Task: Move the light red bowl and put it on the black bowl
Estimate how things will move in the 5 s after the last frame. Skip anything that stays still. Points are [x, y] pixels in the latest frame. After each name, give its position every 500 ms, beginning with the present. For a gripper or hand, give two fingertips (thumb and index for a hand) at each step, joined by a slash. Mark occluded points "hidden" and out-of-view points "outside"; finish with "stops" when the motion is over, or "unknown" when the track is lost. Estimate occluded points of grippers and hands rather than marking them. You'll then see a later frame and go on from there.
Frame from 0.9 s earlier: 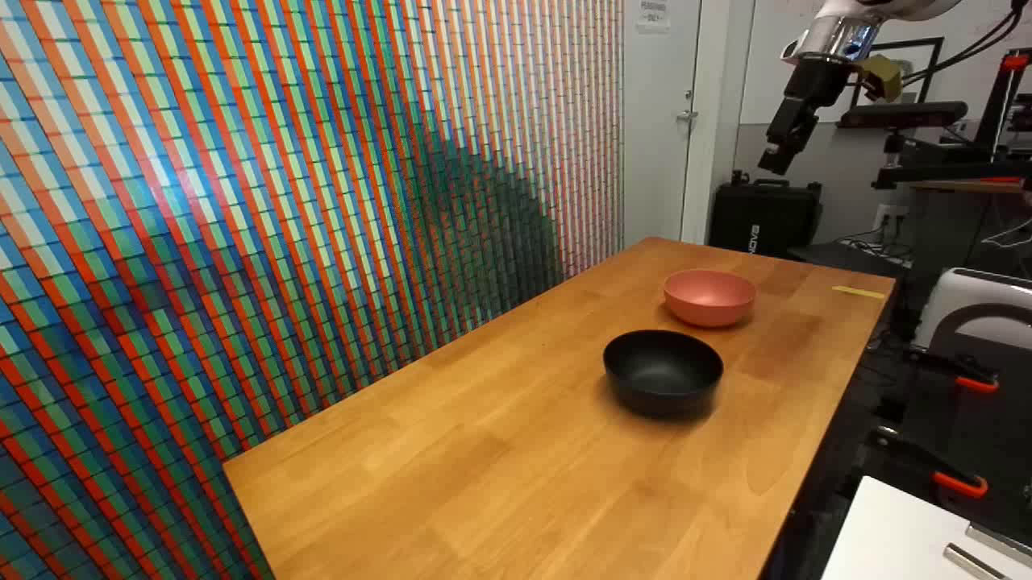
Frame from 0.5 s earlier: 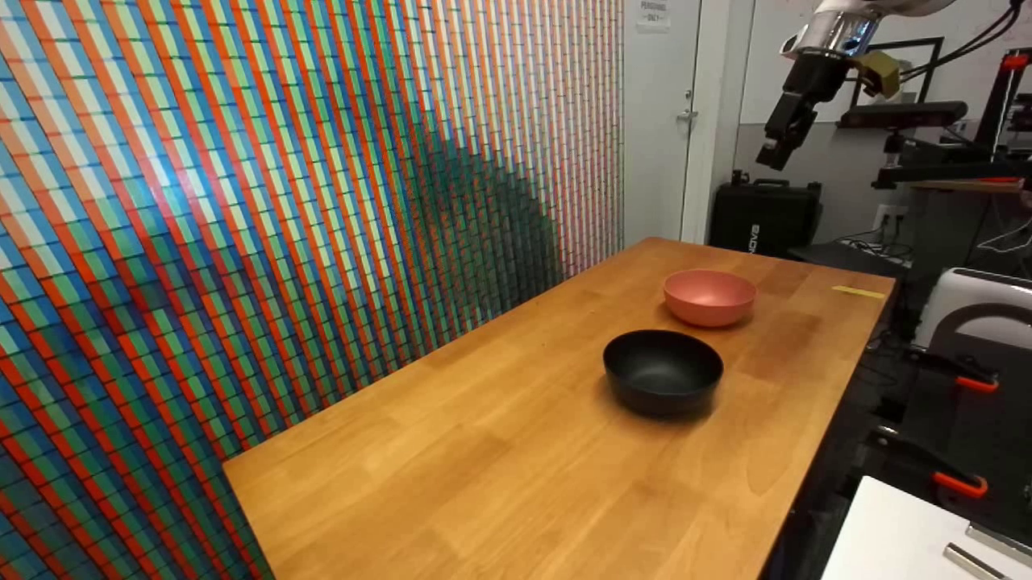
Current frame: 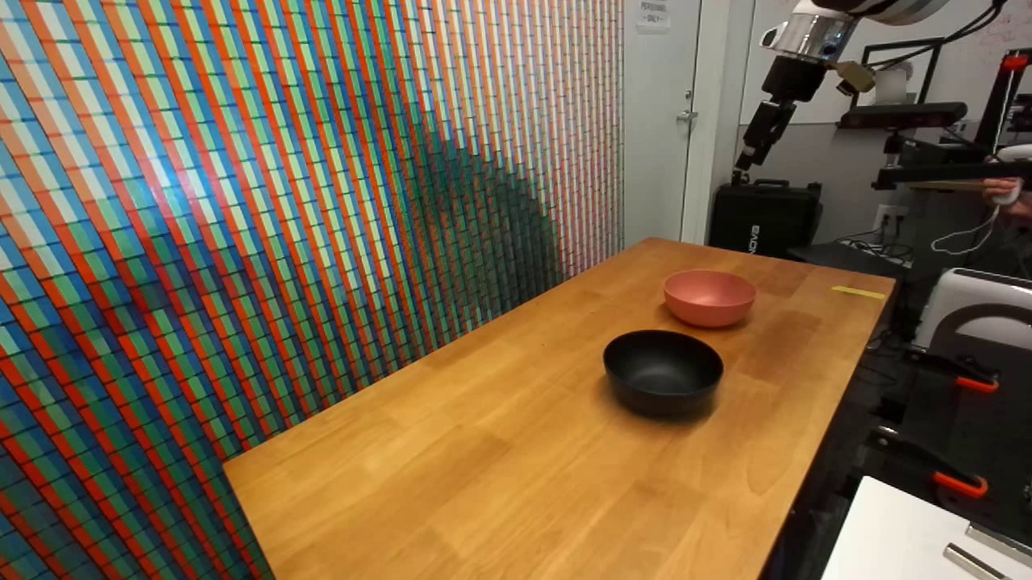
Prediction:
light red bowl: [709, 298] [709, 298] [709, 298] [709, 298] [709, 298] [711, 294] [693, 283] [673, 271] [668, 281] [664, 292] [659, 302]
operator's hand: [992, 180]/[984, 188] [975, 211]/[955, 217] [964, 251]/[943, 258] [957, 283]/[935, 291] [958, 275]/[935, 280] [968, 260]/[946, 265] outside outside outside outside outside
gripper: [757, 164]/[743, 169] [716, 190]/[704, 207] [723, 247]/[712, 271] [725, 291]/[716, 318] [715, 320]/[710, 337] [703, 316]/[702, 319] [696, 307]/[696, 309] [672, 294]/[672, 296] [681, 308]/[683, 311] [703, 345]/[706, 349] [706, 346]/[709, 350]

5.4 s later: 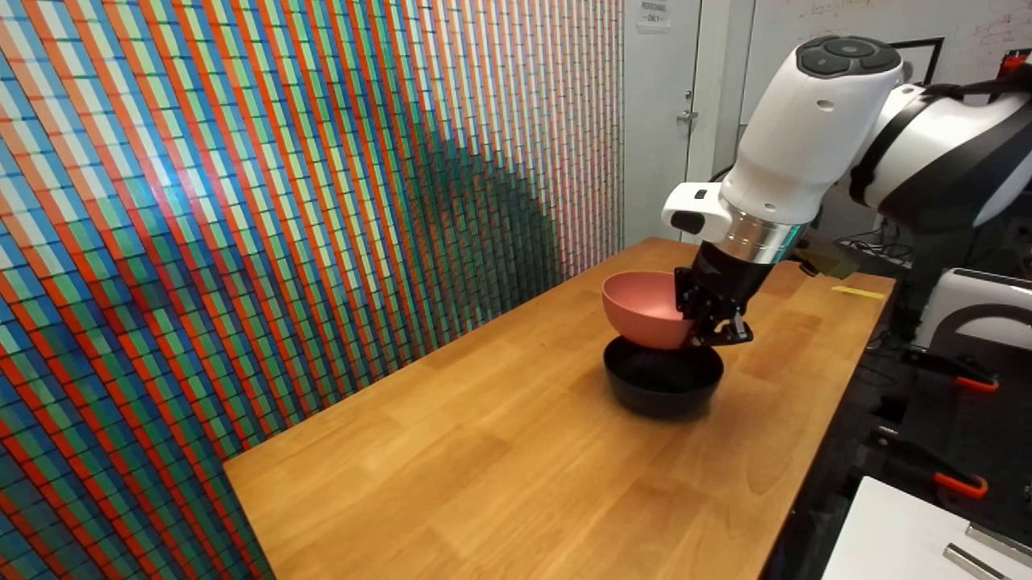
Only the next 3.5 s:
light red bowl: [655, 309] [655, 348] stops
gripper: [685, 344]/[687, 348] [682, 359]/[691, 372] [675, 338]/[704, 379] [689, 294]/[708, 336] [692, 232]/[689, 259] [689, 185]/[678, 202] [705, 158]/[692, 172] [708, 149]/[694, 161]

